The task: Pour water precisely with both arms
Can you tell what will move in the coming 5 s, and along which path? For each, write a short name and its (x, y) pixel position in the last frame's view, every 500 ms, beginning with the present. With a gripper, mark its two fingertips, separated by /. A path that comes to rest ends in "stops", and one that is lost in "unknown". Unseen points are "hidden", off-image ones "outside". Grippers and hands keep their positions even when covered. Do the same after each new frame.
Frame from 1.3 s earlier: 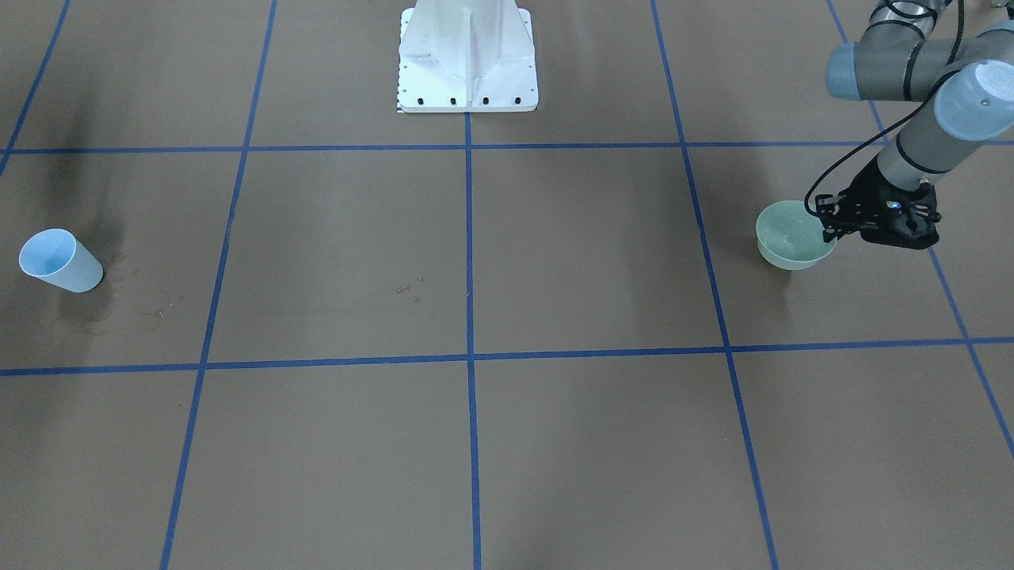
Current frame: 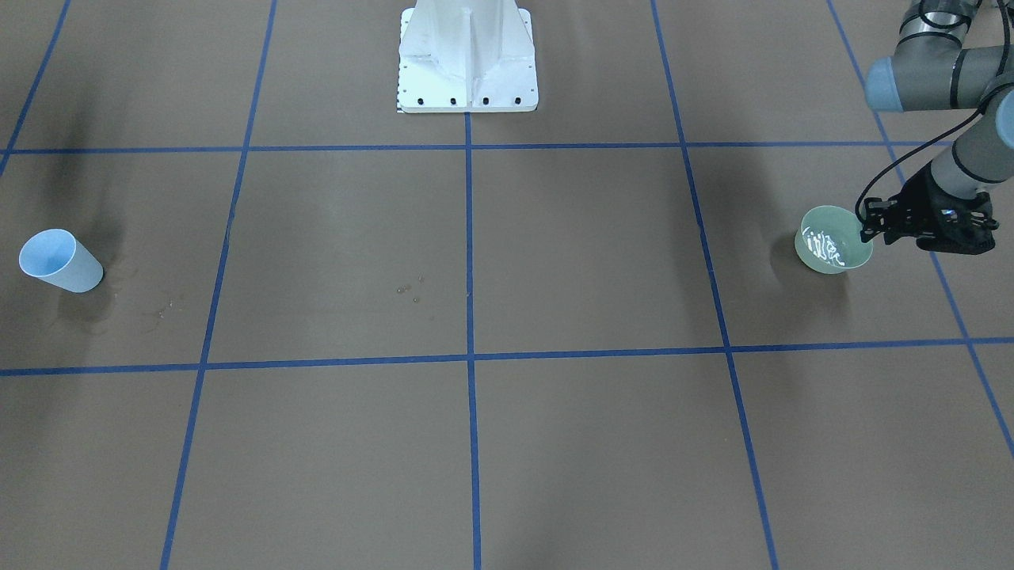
robot's left gripper: (904, 238)/(872, 235) (986, 230)/(932, 223) outside/(975, 214) outside/(1007, 212) outside outside outside outside outside outside outside/(1011, 183)

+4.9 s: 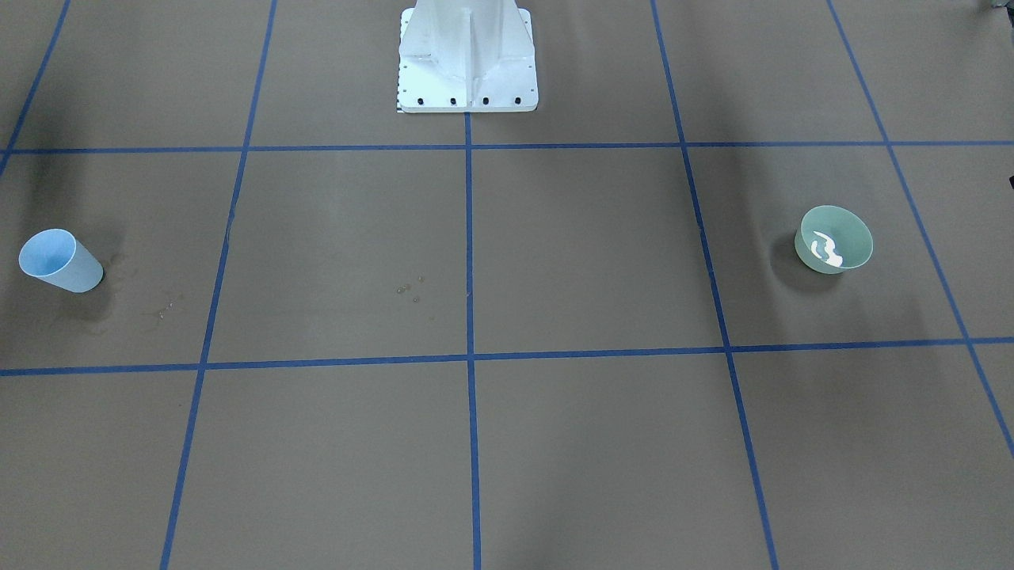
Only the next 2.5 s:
robot's left gripper: outside outside/(1007, 175) outside/(1004, 171) stops

